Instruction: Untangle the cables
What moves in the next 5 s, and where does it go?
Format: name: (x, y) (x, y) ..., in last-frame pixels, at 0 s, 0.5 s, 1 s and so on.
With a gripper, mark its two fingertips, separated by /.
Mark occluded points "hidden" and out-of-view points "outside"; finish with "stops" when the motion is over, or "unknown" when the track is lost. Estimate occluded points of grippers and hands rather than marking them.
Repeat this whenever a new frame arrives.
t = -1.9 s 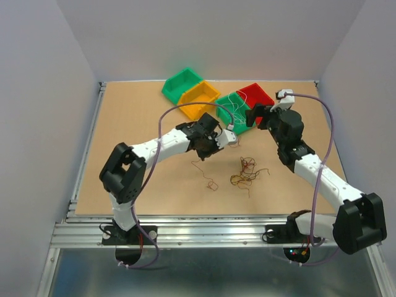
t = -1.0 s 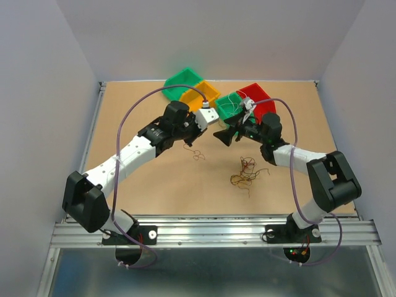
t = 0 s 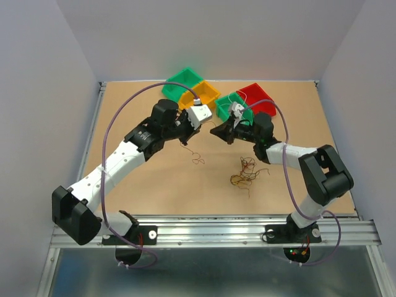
thin reddish-brown cable: (197, 146) (202, 141) (199, 137) (199, 140) (198, 141) (192, 137) (187, 132) (205, 122) (215, 112) (206, 96) (204, 97)
robot's left gripper: (199, 130)/(199, 130) (200, 117)/(200, 117) (200, 118)/(200, 118) (199, 120)/(199, 120) (200, 120)/(200, 120) (175, 107)/(175, 107) (166, 106)/(166, 106) (152, 100)/(167, 107) (155, 97)/(169, 107) (151, 101)/(166, 109) (149, 99)/(166, 107)
robot's right gripper: (209, 132)/(209, 132) (193, 147)/(193, 145) (192, 150)/(192, 138) (192, 145)/(193, 135) (187, 143)/(187, 142) (186, 137)/(186, 137) (184, 130)/(184, 130) (197, 123)/(197, 123) (212, 111)/(212, 111) (202, 92)/(202, 92) (195, 83)/(195, 83)

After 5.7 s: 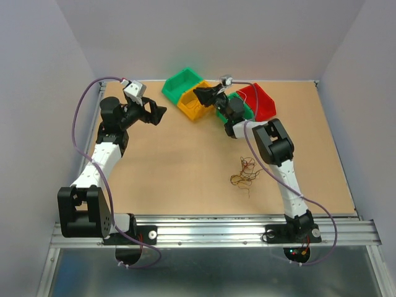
robot's left gripper: (149, 99)/(166, 108) (150, 99)/(166, 108) (150, 99)/(166, 108) (150, 100)/(166, 109) (153, 105)/(168, 112) (153, 105)/(168, 112) (153, 105)/(168, 112) (154, 105)/(169, 112) (191, 119)/(202, 134) (232, 154)/(238, 171) (245, 158)/(251, 174)
robot's right gripper: (195, 89)/(197, 88) (192, 83)/(194, 83) (193, 91)/(201, 93) (197, 92)/(208, 96) (204, 93)/(204, 93) (212, 93)/(212, 93) (212, 95)/(212, 95) (210, 94)/(220, 96) (232, 107)/(244, 108) (259, 118)/(275, 122) (272, 120)/(287, 126)

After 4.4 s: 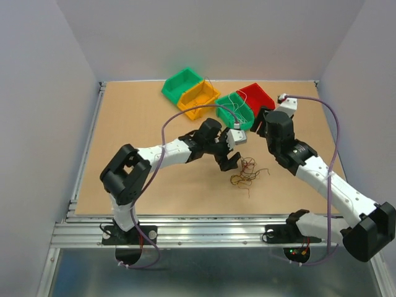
thin yellow cable: (243, 179) (243, 179) (237, 172) (226, 156) (219, 150) (215, 148) (212, 138) (242, 150) (239, 150) stops
dark brown cable: (245, 178) (245, 178) (238, 170) (224, 154) (216, 148) (213, 146) (213, 135) (243, 148) (240, 149) (238, 146) (238, 145)
dark brown cable: (249, 171) (249, 171) (242, 164) (226, 147) (218, 140) (215, 137) (205, 127) (239, 148) (236, 150) (233, 149) (234, 145)
thin red cable: (247, 169) (247, 169) (240, 161) (225, 144) (218, 137) (213, 134) (203, 121) (238, 150) (230, 147) (227, 149) (231, 143)
robot's left gripper: (232, 150)/(237, 167) (245, 156)/(250, 173) (246, 167)/(246, 167) (222, 129)/(222, 129) (222, 133)/(222, 133) (217, 131)/(217, 131) (200, 116)/(201, 117) (175, 97)/(182, 102) (186, 105)/(199, 123) (215, 129)/(223, 148) (230, 141)/(231, 143)
robot's right gripper: (256, 118)/(272, 122) (269, 121)/(284, 126) (277, 122)/(291, 128) (257, 128)/(271, 129) (226, 138)/(238, 129) (223, 140)/(224, 139) (230, 134)/(230, 134) (248, 134)/(248, 134) (245, 138)/(245, 138) (242, 134)/(242, 134) (241, 131)/(241, 131)

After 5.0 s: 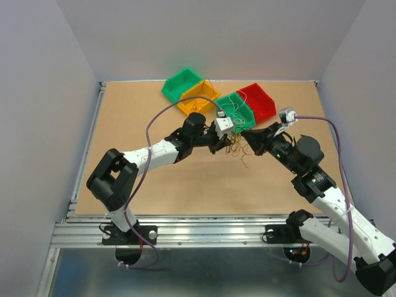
thin yellow cable: (238, 149) (251, 142) (279, 159) (252, 155) (198, 150) (175, 142) (183, 177) (184, 230) (186, 210) (187, 191) (189, 190)
dark brown cable: (238, 145) (246, 134) (260, 139) (229, 134) (178, 135) (167, 128) (171, 142) (168, 170) (170, 149) (172, 129) (173, 132)
dark brown cable: (234, 145) (225, 125) (181, 104) (148, 88) (133, 91) (143, 85) (144, 71) (140, 72) (146, 62) (153, 53) (158, 59)
thin red cable: (231, 143) (221, 126) (178, 105) (151, 94) (139, 100) (147, 99) (144, 85) (138, 81) (143, 69) (149, 57) (152, 59)
robot's left gripper: (230, 142)/(231, 143) (224, 120)/(224, 120) (172, 100)/(172, 100) (124, 86)/(124, 86) (131, 92)/(131, 92) (138, 89)/(138, 89) (131, 58)/(131, 58) (128, 23)/(128, 23) (131, 15)/(131, 15) (136, 17)/(136, 17) (150, 27)/(150, 27)
robot's right gripper: (241, 131)/(241, 131) (259, 140)/(259, 140) (293, 145)/(293, 145) (304, 141)/(306, 141) (264, 139)/(278, 137) (214, 149)/(225, 138) (189, 145)/(194, 130) (171, 167)/(169, 149) (173, 179)/(165, 159) (170, 159)/(175, 142) (172, 148)/(180, 131)

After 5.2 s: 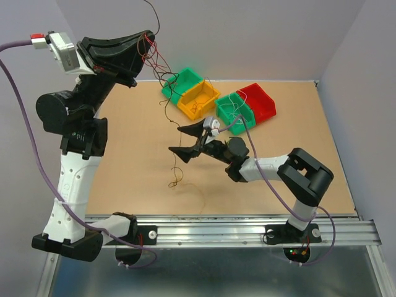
thin yellow cable: (189, 192) (192, 183) (189, 184) (192, 180) (202, 169) (208, 165) (209, 170) (210, 173) (208, 173) (199, 170) (194, 169)
dark brown cable: (174, 137) (171, 109) (139, 121) (146, 155) (169, 172) (174, 167) (175, 170) (175, 171) (173, 169) (176, 145) (170, 138)
dark brown cable: (160, 63) (146, 25) (59, 26) (49, 29) (131, 65) (179, 113) (185, 123) (189, 131) (189, 131) (192, 133) (192, 135)
thin red cable: (153, 62) (137, 22) (72, 50) (75, 61) (142, 75) (179, 123) (182, 129) (184, 133) stops
robot's left gripper: (150, 31)/(150, 31) outside outside outside (149, 71)/(149, 71) (160, 108)/(173, 117) (179, 119)/(190, 139) (195, 143)/(199, 158) (196, 148)/(196, 148) (183, 110)/(183, 110) (162, 97)/(162, 97)
robot's right gripper: (169, 145)/(177, 128) (164, 146)/(167, 140) (163, 151)/(164, 149) (181, 160)/(182, 159) (195, 150)/(195, 150) (206, 149)/(206, 149) (205, 153)/(205, 153) (204, 153)/(204, 153) (199, 157)/(203, 153) (195, 162)/(198, 159) (196, 159)/(208, 150)

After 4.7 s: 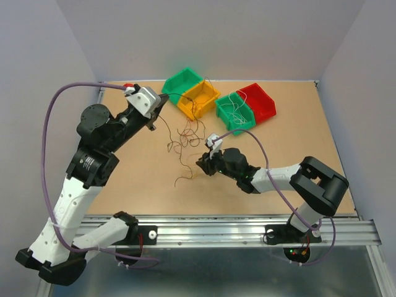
thin yellow cable: (196, 168) (193, 169) (192, 170) (193, 170) (197, 165) (203, 157) (226, 132) (250, 105) (258, 103) (259, 109) (260, 111)
dark brown cable: (177, 135) (167, 139) stops
robot's left gripper: (169, 95)/(169, 95) (164, 106)/(164, 106) (158, 105)/(158, 105) (157, 105)/(157, 105) (157, 105)/(157, 105) (157, 105)/(157, 105) (158, 105)/(158, 105) (163, 112)/(163, 112) stops
robot's right gripper: (196, 161)/(198, 159) (195, 165)/(210, 153) (197, 179)/(208, 165) (197, 176)/(202, 168) (192, 174)/(197, 168) (202, 159)/(202, 159) (231, 125)/(231, 125) (257, 91)/(257, 91) (261, 92)/(261, 92) (254, 99)/(258, 100) (259, 90)/(269, 92)

